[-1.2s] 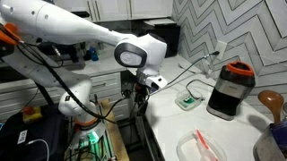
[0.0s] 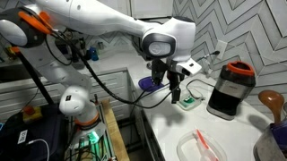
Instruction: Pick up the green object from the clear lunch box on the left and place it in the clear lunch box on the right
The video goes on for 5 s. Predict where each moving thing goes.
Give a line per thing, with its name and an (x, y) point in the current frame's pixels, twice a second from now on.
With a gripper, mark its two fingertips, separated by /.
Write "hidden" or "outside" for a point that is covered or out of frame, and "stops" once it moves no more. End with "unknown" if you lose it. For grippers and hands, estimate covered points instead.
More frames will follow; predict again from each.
small green box: (188, 101) (188, 101) (188, 101) (188, 101) (188, 101) (188, 101) (189, 100) (189, 100) (191, 99) (193, 97) (196, 96)
gripper: (173, 104)/(171, 91) (177, 103)/(174, 91) (186, 98)/(180, 87) (189, 97)/(184, 90) (191, 99)/(187, 93) (190, 100)/(186, 95) (189, 99)/(186, 96) (188, 98)/(188, 98) (196, 86)/(196, 86) (200, 74)/(200, 74) (198, 89)/(198, 89)

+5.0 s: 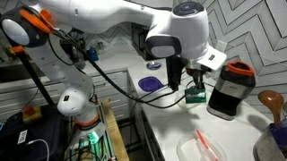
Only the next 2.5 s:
small green box: (196, 96) (197, 115) (198, 135) (198, 148) (195, 149) (193, 149)
gripper: (198, 89)/(198, 89) (196, 95)/(196, 95) (207, 119)/(207, 119) (202, 143)/(202, 143) (199, 145)/(199, 145) (198, 146)/(198, 146)

